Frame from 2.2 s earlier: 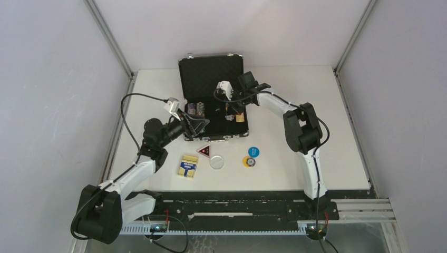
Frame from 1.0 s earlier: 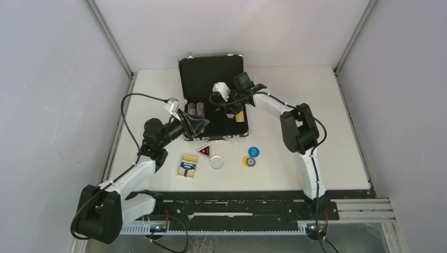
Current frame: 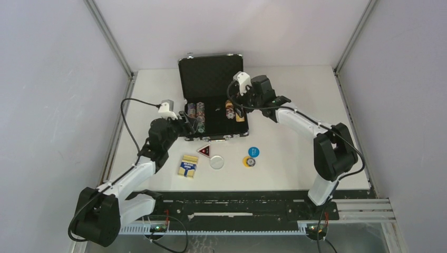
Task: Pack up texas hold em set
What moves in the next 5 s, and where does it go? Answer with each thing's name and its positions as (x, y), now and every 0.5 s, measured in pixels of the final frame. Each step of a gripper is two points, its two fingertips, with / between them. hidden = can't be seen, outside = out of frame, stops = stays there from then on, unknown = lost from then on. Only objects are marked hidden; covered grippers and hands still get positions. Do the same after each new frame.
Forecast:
robot's left gripper: (188, 120)/(198, 119) (191, 122)/(202, 120) (190, 123)/(202, 121) (192, 124)/(203, 123) (192, 125)/(203, 123) (193, 125)/(204, 124) (194, 126)/(205, 125) (194, 126)/(205, 125) (195, 127)/(205, 126) (195, 127)/(206, 126) (198, 129)/(209, 128)
robot's right gripper: (233, 110)/(245, 99) (247, 141)/(257, 137) (247, 155)/(259, 151) (245, 161)/(257, 157) (246, 164)/(257, 161) (246, 164)/(258, 160) (246, 162)/(258, 159) (247, 160)/(256, 158) (248, 162)/(257, 159) (249, 160)/(257, 158) (247, 156)/(255, 153)

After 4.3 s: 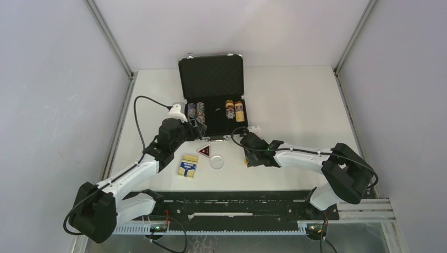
robot's left gripper: (195, 127)/(206, 126) (195, 127)/(206, 126) (213, 132)/(222, 132) (240, 144)/(243, 147) (243, 147)/(245, 149) (245, 148)/(247, 150) (246, 151)/(246, 151) (246, 153)/(246, 153) (246, 153)/(246, 153) (247, 158)/(247, 158) (247, 153)/(247, 160)
robot's right gripper: (249, 161)/(257, 159) (248, 158)/(256, 156) (244, 156)/(250, 152) (241, 155)/(247, 149) (244, 152)/(250, 146) (244, 152)/(250, 146) (243, 153)/(250, 147) (243, 155)/(253, 145) (251, 154)/(255, 149) (249, 154)/(249, 153) (249, 153)/(249, 153)

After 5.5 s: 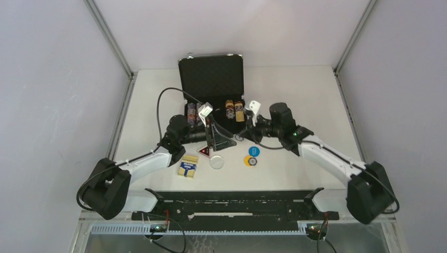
blue and white poker chip: (239, 138) (233, 123) (230, 116) stops
robot's left gripper: (234, 135)/(236, 142) (225, 128)/(231, 135) (223, 128)/(229, 135) (223, 129)/(229, 136) (224, 130)/(229, 137) (217, 127)/(226, 132) (202, 123)/(215, 122) (203, 126)/(215, 124) stops
robot's right gripper: (240, 134)/(240, 134) (229, 116)/(229, 116) (231, 110)/(231, 110) (231, 112)/(231, 112) (230, 114)/(231, 111) (237, 108)/(243, 100) (249, 139)/(253, 138) (253, 150)/(253, 150) (251, 156)/(251, 156) stops

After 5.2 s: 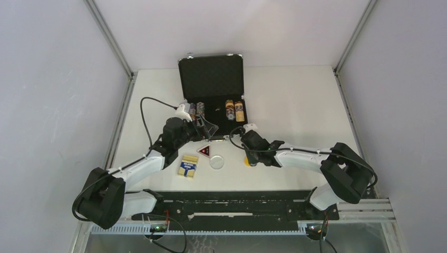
robot's left gripper: (205, 129)/(217, 126) (206, 129)/(217, 127) (207, 129)/(218, 127) (207, 129)/(218, 127) (207, 129)/(219, 127) (207, 129)/(219, 127) (207, 130)/(219, 127) (208, 130)/(219, 128) (223, 138)/(230, 134) (240, 144)/(245, 143) (243, 146)/(248, 146)
robot's right gripper: (250, 157)/(250, 157) (245, 157)/(255, 153) (246, 164)/(259, 157) (248, 168)/(259, 160) (248, 168)/(259, 160) (248, 168)/(257, 162) (249, 167)/(255, 162) (248, 165)/(255, 160) (249, 157)/(256, 152) (248, 153)/(254, 148) (246, 151)/(253, 146)

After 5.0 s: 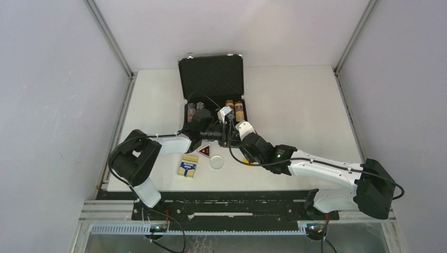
blue and white poker chip: hidden hidden hidden hidden (248, 152) (247, 153) (243, 147) (237, 135) (233, 124) (230, 118) (230, 118)
robot's left gripper: (243, 147)/(248, 146) (244, 148)/(246, 148) (246, 149)/(246, 149) (246, 146)/(246, 146) (246, 152)/(246, 152) (246, 152)/(246, 153) (241, 141)/(244, 148) (230, 132)/(236, 138) stops
robot's right gripper: (246, 151)/(253, 146) (243, 152)/(250, 146) (242, 152)/(250, 146) (246, 148)/(253, 140) (248, 148)/(251, 143) (247, 148)/(247, 148) (247, 144)/(247, 144) (234, 128)/(234, 128) (229, 118)/(229, 118) (230, 115)/(230, 115) (230, 114)/(230, 114)

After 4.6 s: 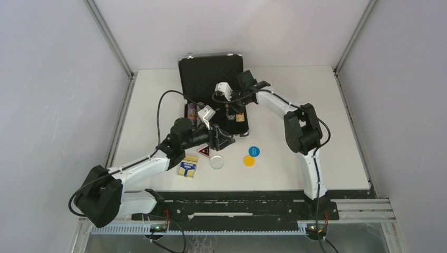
robot's left gripper: (229, 134)/(235, 140) (229, 135)/(235, 140) (229, 136)/(235, 141) (229, 137)/(235, 142) (228, 136)/(234, 142) (209, 130)/(226, 134) (172, 130)/(188, 121) (176, 153)/(195, 150) (181, 160)/(200, 159) (181, 166)/(199, 167) (186, 161)/(199, 162)
robot's right gripper: (230, 113)/(230, 113) (230, 114)/(230, 114) (230, 114)/(230, 114) (231, 118)/(231, 116) (234, 107)/(235, 105) (237, 121)/(252, 111) (214, 157)/(227, 146) (220, 139)/(237, 132) (221, 142)/(238, 134) (222, 144)/(238, 136) (224, 144)/(240, 138)

